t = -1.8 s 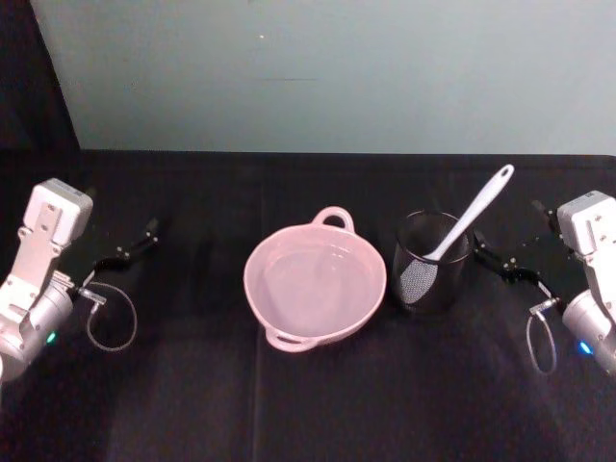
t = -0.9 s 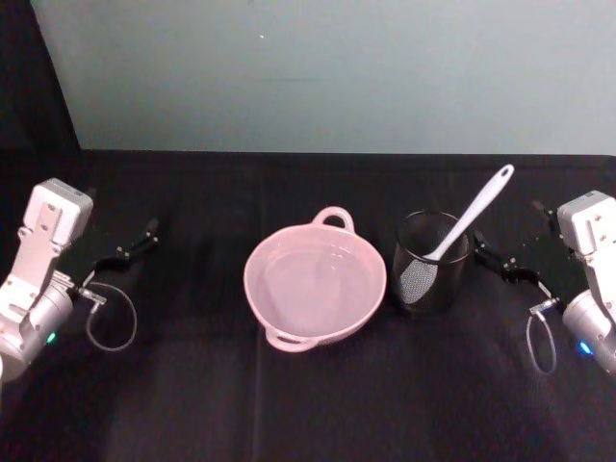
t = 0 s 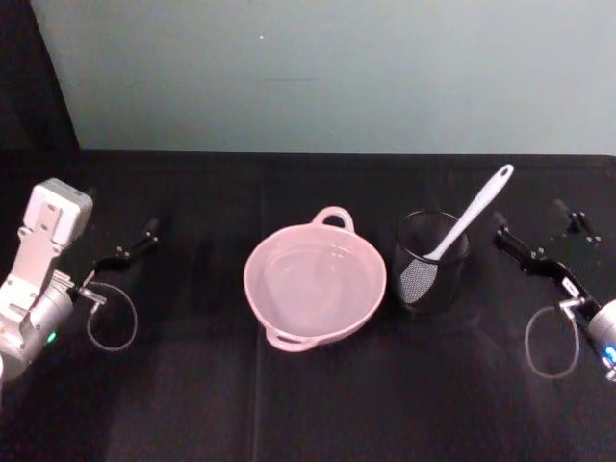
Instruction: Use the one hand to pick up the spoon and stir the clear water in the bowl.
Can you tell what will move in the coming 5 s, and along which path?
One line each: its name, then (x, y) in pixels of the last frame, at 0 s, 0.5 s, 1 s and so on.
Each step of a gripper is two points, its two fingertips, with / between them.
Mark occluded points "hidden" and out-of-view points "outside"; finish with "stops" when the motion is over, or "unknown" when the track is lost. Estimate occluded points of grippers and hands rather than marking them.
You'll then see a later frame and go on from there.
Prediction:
white spatula spoon: (454, 237) (454, 237) (454, 237) (454, 237) (456, 235) (456, 200) (456, 156) (431, 158) (407, 160) (363, 172) (305, 238)
robot's right gripper: (494, 220)/(551, 206) (473, 185)/(511, 193) (473, 165)/(495, 185) (478, 168)/(490, 178) (492, 172)/(496, 174) (479, 133)/(485, 132) (458, 86)/(465, 82) (458, 88)/(465, 84) (453, 85)/(460, 81) (349, 111)/(356, 106) (289, 182)/(295, 177)

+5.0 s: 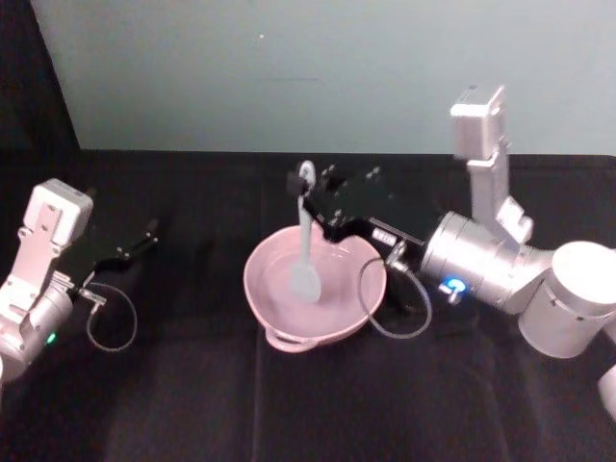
white spatula spoon: (305, 238) (285, 230) (316, 209) (341, 225) (316, 230) (281, 229) (309, 229) (338, 229) (305, 231) (288, 225) (323, 214)
robot's right gripper: (289, 182)/(295, 177) (259, 178)/(265, 172) (302, 146)/(308, 142) (336, 167)/(342, 162) (296, 186)/(301, 181) (269, 168)/(274, 163) (316, 146)/(322, 142) (339, 166)/(344, 162) (287, 189)/(292, 184) (265, 164)/(270, 159) (324, 154)/(330, 150)

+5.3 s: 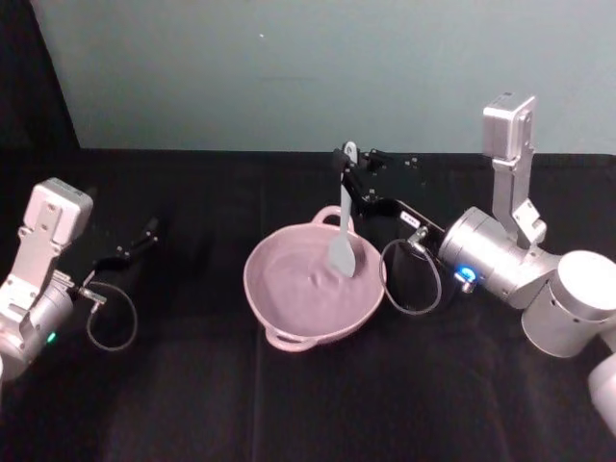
white spatula spoon: (345, 217) (302, 242) (313, 236) (324, 231) (329, 226) (314, 219) (298, 213) (329, 217) (304, 244) (282, 233) (306, 218)
robot's right gripper: (335, 158)/(341, 154) (290, 185)/(296, 179) (262, 167)/(268, 162) (315, 151)/(321, 147) (313, 175)/(319, 170) (270, 182)/(276, 177) (284, 153)/(290, 149) (329, 156)/(335, 152) (291, 186)/(297, 182) (248, 173)/(254, 168) (291, 150)/(297, 146)

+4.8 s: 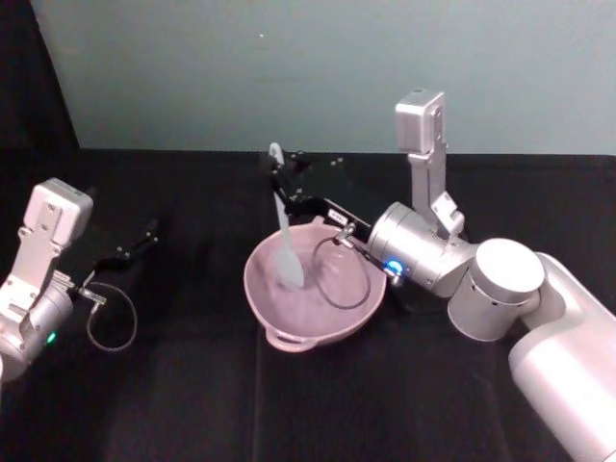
white spatula spoon: (284, 222) (339, 213) (312, 240) (315, 235) (318, 230) (321, 225) (360, 218) (400, 211) (440, 204) (445, 224) (454, 232)
robot's right gripper: (264, 160)/(270, 155) (325, 151)/(331, 147) (294, 181)/(300, 176) (252, 172)/(258, 168) (304, 152)/(310, 148) (305, 162)/(311, 158) (362, 89)/(370, 84) (452, 85)/(460, 81) (449, 135)/(455, 133) (466, 158)/(471, 159) (484, 164)/(496, 167)

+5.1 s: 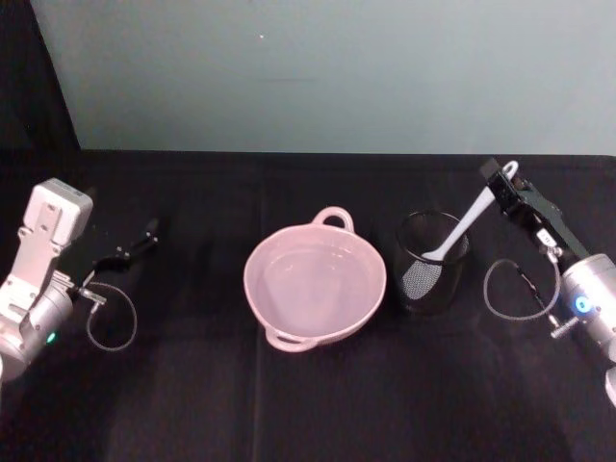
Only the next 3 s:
robot's right gripper: (487, 166)/(502, 171) (486, 193)/(522, 198) (514, 263)/(567, 249) (489, 239)/(543, 213) (487, 219)/(542, 193) stops

